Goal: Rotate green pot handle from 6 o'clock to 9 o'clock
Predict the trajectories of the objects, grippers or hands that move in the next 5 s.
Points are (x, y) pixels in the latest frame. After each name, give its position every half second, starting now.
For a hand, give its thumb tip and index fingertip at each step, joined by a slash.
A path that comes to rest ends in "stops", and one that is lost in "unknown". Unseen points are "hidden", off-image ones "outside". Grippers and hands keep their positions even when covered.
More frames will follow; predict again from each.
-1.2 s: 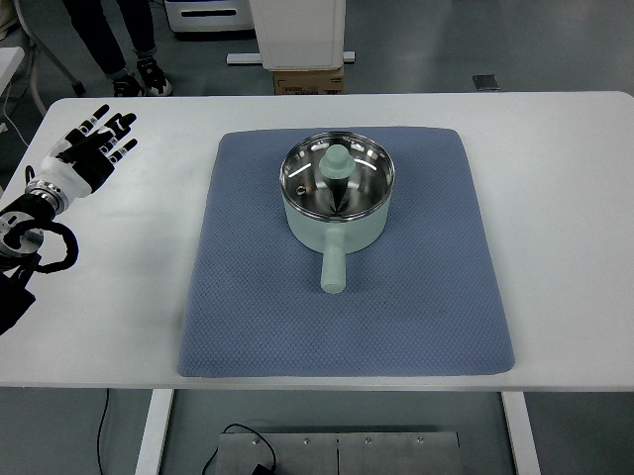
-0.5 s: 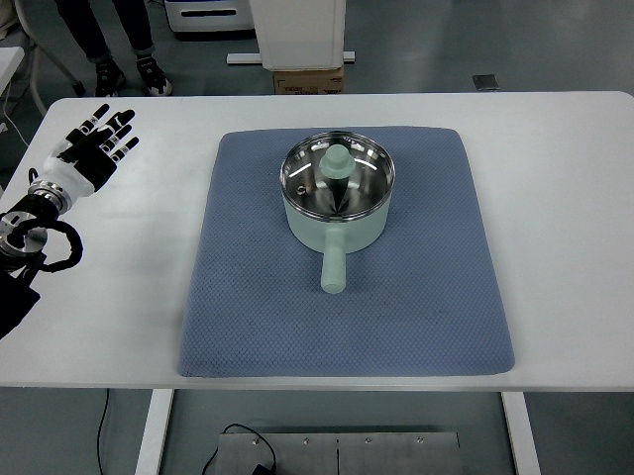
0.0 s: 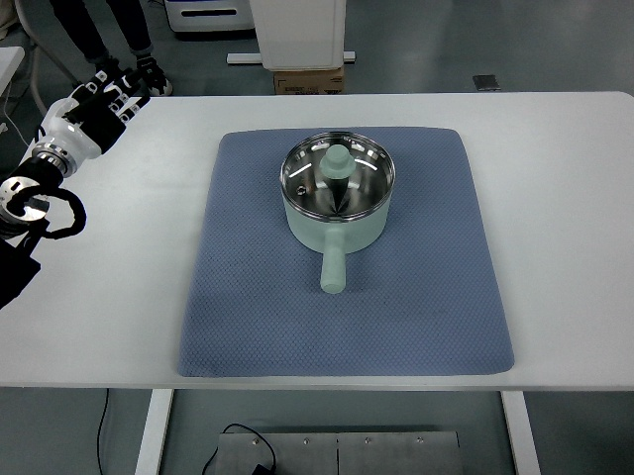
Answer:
green pot with lid: (337, 199) (337, 199) (337, 199) (337, 199) (337, 199) (337, 199) (337, 199) (337, 199) (335, 199) (328, 198) (320, 195)
black and white robot hand: (129, 73)/(112, 65) (295, 3)/(282, 0) (434, 138)/(461, 81) (451, 264)/(516, 187) (438, 262)/(500, 187) (427, 262)/(484, 191) (402, 294)/(456, 232) (379, 321)/(435, 262) (345, 329)/(404, 273) (307, 316)/(362, 261) (275, 303)/(327, 248)

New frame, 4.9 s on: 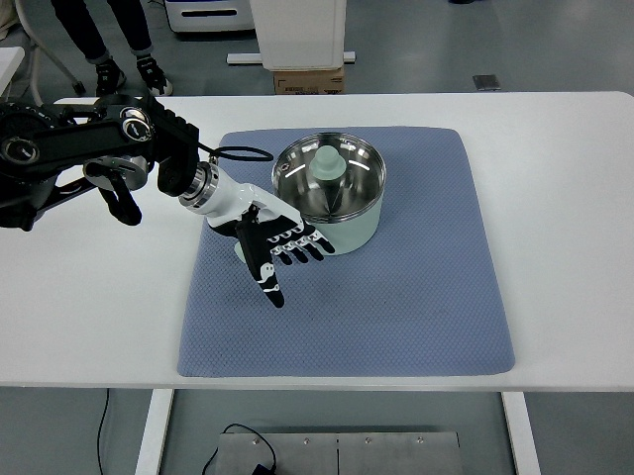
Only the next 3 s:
black and white robot hand: (280, 306)/(334, 251) (250, 291)/(300, 236) (215, 260)/(256, 206) (204, 227)/(237, 172) (200, 146)/(229, 88) (217, 46)/(223, 15) (145, 18)/(127, 10)

